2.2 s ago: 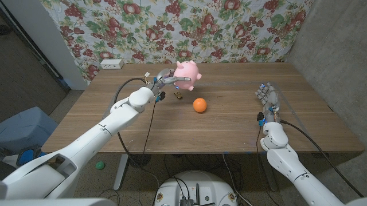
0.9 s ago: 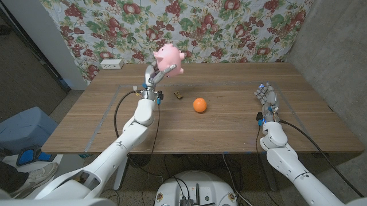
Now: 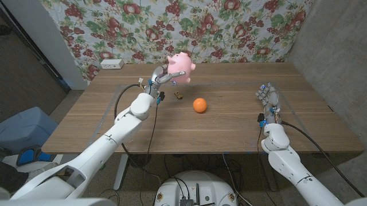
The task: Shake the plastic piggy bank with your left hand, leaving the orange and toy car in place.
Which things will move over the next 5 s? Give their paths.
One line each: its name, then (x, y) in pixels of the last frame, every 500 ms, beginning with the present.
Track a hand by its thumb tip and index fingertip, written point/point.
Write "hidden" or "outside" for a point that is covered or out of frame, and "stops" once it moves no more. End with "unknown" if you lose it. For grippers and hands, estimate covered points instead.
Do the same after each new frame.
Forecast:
pink plastic piggy bank: (180, 68) (187, 76) (186, 76) (186, 75) (183, 73) (176, 64) (170, 61) (176, 65) (182, 70) (184, 74) (186, 77)
left robot hand: (185, 72)/(173, 65) (191, 80)/(181, 71) (190, 80)/(181, 71) (190, 80)/(180, 70) (188, 77)/(177, 69) (181, 70)/(167, 62) (177, 68)/(162, 61) (182, 71)/(168, 63) (187, 76)/(175, 67) (188, 79)/(178, 70) (190, 83)/(181, 72)

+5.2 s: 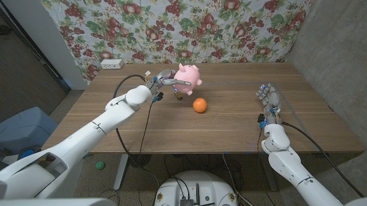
pink plastic piggy bank: (187, 79) (185, 82) (184, 84) (181, 90) (178, 96) (175, 101) (172, 106) (170, 109) (171, 112) stops
left robot hand: (191, 84)/(182, 73) (190, 88)/(181, 75) (188, 92)/(180, 77) (186, 98)/(177, 81) (182, 105)/(174, 86) (179, 111)/(171, 91) (176, 116)/(169, 95) (175, 120)/(168, 98) (174, 123)/(169, 101) stops
right robot hand: (270, 83)/(260, 88) (268, 82)/(258, 86) (266, 80)/(257, 85) (264, 79)/(254, 84) (262, 78)/(253, 83) (260, 77)/(251, 82) stops

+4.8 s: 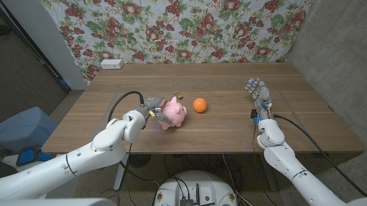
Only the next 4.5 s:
left robot hand: (174, 125)/(170, 102) (173, 125)/(171, 101) (173, 123)/(171, 99) (173, 122)/(172, 97) (174, 120)/(173, 95) (178, 117)/(174, 94) (180, 108)/(174, 88) (176, 97)/(172, 81) (169, 85)/(168, 73) (165, 78)/(165, 69)

